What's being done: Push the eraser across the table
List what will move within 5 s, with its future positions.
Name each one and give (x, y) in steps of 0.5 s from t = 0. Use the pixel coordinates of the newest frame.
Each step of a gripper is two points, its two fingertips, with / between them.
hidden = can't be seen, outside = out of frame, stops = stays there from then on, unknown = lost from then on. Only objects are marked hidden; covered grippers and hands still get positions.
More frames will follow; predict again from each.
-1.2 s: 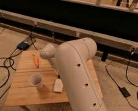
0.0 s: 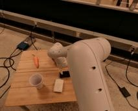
black eraser: (66, 74) (66, 74) (66, 74) (66, 74) (66, 74) (66, 74) (67, 74) (69, 73) (75, 72) (81, 72) hidden
robot's right gripper: (62, 75)/(72, 71) (58, 76)/(68, 71) (57, 76)/(68, 71) (57, 76)/(68, 71) (57, 77)/(67, 71) (57, 78)/(67, 72) (59, 77)/(69, 72) (63, 76)/(73, 71) (69, 74)/(79, 70) (76, 73)/(86, 69) (80, 73)/(90, 69)

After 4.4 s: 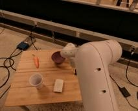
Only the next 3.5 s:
robot's right gripper: (75, 73)/(85, 69) (79, 73)/(89, 69) (83, 72)/(93, 69) (85, 72)/(95, 69) (88, 72)/(98, 69) (91, 72)/(101, 69) (93, 73)/(104, 71) (92, 73)/(103, 72)

